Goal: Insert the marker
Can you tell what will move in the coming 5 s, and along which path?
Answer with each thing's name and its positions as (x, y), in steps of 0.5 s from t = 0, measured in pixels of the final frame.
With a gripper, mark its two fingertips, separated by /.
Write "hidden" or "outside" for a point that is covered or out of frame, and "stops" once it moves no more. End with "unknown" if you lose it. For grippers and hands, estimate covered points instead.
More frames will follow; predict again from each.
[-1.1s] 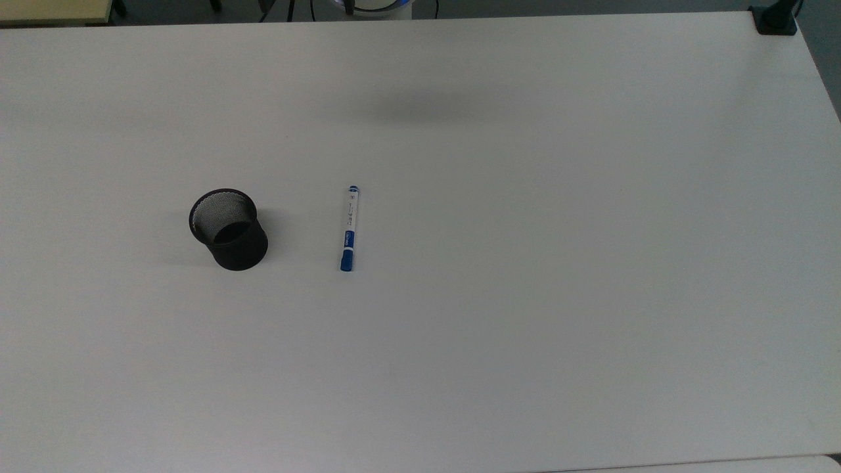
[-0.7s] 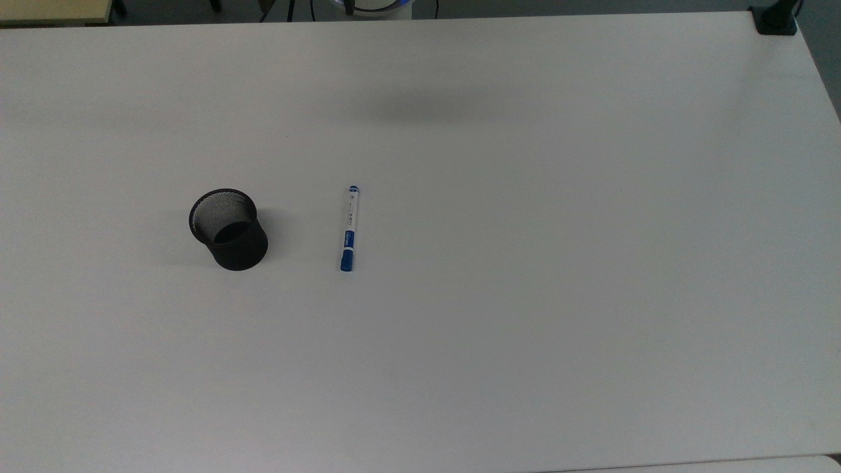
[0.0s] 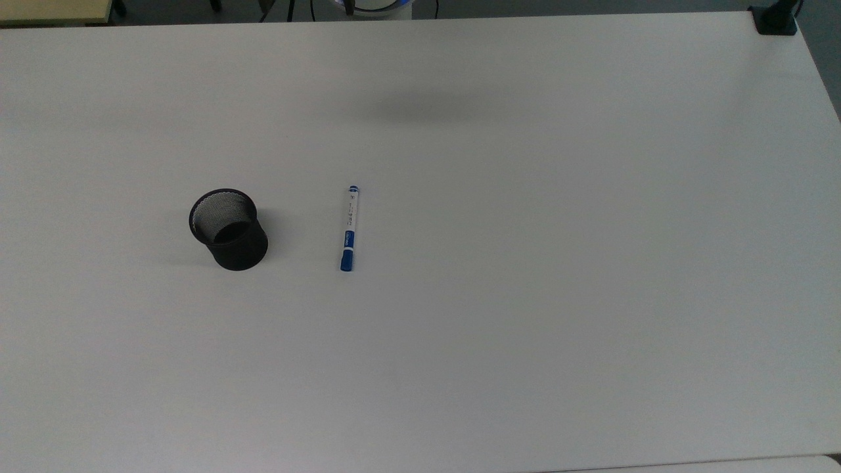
blue and white marker: (350, 229) (350, 229) (350, 229) (350, 229) (350, 229) (350, 229) (344, 228) (321, 221) (237, 183) (206, 203) (214, 218)
gripper: (270, 8)/(346, 10) (276, 21)/(352, 16) (280, 75)/(353, 72) (293, 180)/(356, 179) (307, 220)/(356, 220) (317, 247)/(356, 248) (341, 258)/(355, 258) (319, 254)/(331, 255) (221, 202)/(234, 205) (186, 215)/(198, 218) (176, 234)/(189, 237)

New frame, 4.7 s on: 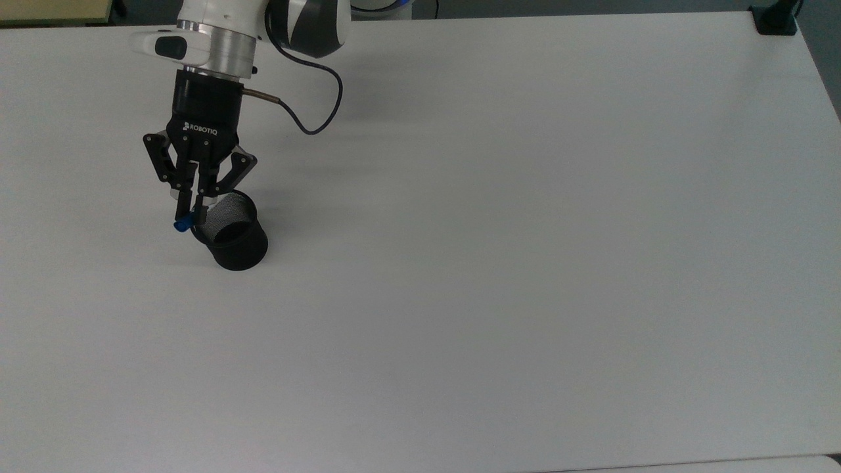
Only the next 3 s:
blue and white marker: (205, 209) (220, 224) (230, 233) stops
gripper: (184, 221)/(197, 224) (177, 242)/(190, 245) (157, 233)/(201, 245) (151, 167)/(209, 183) (203, 46)/(274, 62) (229, 9)/(305, 12) (227, 10)/(303, 8)

